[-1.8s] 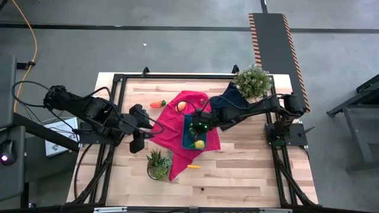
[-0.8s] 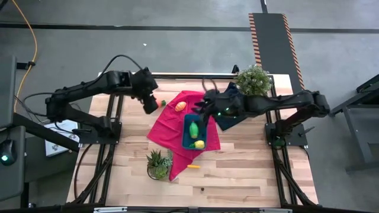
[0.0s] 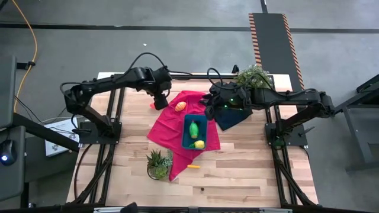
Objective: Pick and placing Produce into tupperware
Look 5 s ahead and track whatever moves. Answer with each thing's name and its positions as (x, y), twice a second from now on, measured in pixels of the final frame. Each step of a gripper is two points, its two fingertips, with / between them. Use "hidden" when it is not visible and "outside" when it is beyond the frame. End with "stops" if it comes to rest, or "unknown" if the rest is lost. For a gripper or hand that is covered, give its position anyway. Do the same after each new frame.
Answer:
robot's left gripper: (161, 91)/(163, 96) (154, 93)/(156, 98) (151, 99)/(153, 105) (157, 95)/(158, 104) (155, 97)/(157, 106) (155, 97)/(157, 105) (155, 98)/(157, 106) stops

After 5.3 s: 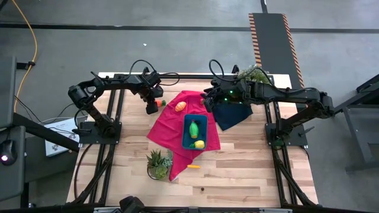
orange toy carrot: (158, 104) (160, 102) (161, 101) (164, 100) (173, 106) (185, 114) (192, 119) (195, 127) (195, 133) (194, 137) (194, 138)
robot's left gripper: (155, 101)/(156, 106) (155, 102)/(156, 107) (155, 103)/(156, 107) (160, 99)/(161, 103) (168, 106)/(168, 110) (181, 111)/(180, 116) (189, 116)/(188, 122) (191, 126)/(191, 132) (194, 128)/(193, 134) (190, 124)/(189, 130) (179, 110)/(180, 115)
robot's right gripper: (200, 94)/(203, 91) (200, 94)/(203, 91) (200, 94)/(203, 91) (201, 94)/(204, 90) (201, 94)/(204, 90) (205, 90)/(207, 86) (222, 95)/(224, 91) (225, 101)/(227, 97) stops

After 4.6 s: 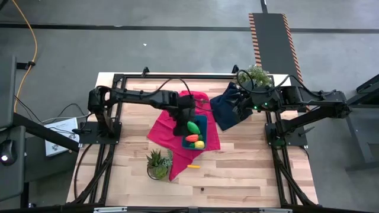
robot's left gripper: (187, 122)/(187, 128) (177, 107)/(178, 111) (178, 99)/(181, 105) (175, 96)/(180, 101) (176, 97)/(180, 101) (176, 99)/(180, 104) (177, 102)/(181, 106) (179, 102)/(183, 106) (178, 104)/(181, 109) stops

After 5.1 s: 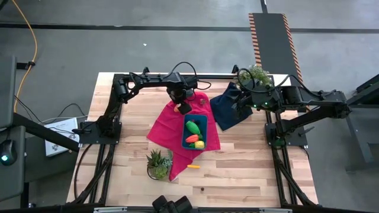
light orange ridged toy food: (179, 107) (179, 108) (179, 108) (179, 106) (180, 107) (182, 109) (182, 109) hidden (197, 122) (200, 128) (200, 129)
robot's left gripper: (177, 104)/(182, 111) (178, 104)/(181, 110) (177, 105)/(181, 110) (176, 105)/(179, 111) (183, 97)/(186, 102) (182, 101)/(185, 106) (184, 114)/(185, 120) (190, 121)/(191, 128) (195, 121)/(196, 128) (194, 119)/(195, 127) (195, 110)/(195, 117)

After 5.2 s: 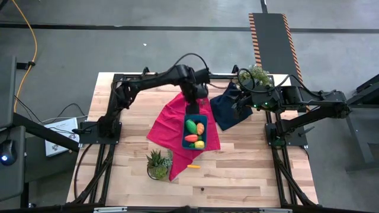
robot's left gripper: (195, 104)/(196, 111) (193, 86)/(197, 91) (196, 83)/(201, 87) (194, 87)/(200, 89) (200, 91)/(207, 91) (200, 93)/(207, 92) (204, 90)/(210, 91) (189, 78)/(193, 83) (183, 81)/(185, 87) (168, 75)/(170, 81) (161, 91)/(163, 96)
robot's right gripper: (226, 96)/(229, 92) (226, 96)/(229, 93) (227, 93)/(231, 90) (242, 88)/(245, 84) (265, 92)/(267, 87) (267, 92)/(269, 87) (254, 101)/(255, 96) (222, 98)/(224, 94) (205, 97)/(207, 93) (201, 96)/(204, 93) (202, 92)/(205, 90)

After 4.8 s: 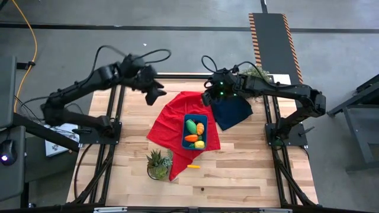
robot's left gripper: (164, 87)/(166, 92) (159, 93)/(161, 97) stops
robot's right gripper: (201, 95)/(204, 92) (202, 89)/(205, 87) (202, 93)/(204, 91) (200, 99)/(204, 96) (200, 104)/(206, 100) (197, 103)/(202, 98) (197, 103)/(203, 98) (196, 102)/(202, 97) (197, 104)/(202, 99) stops

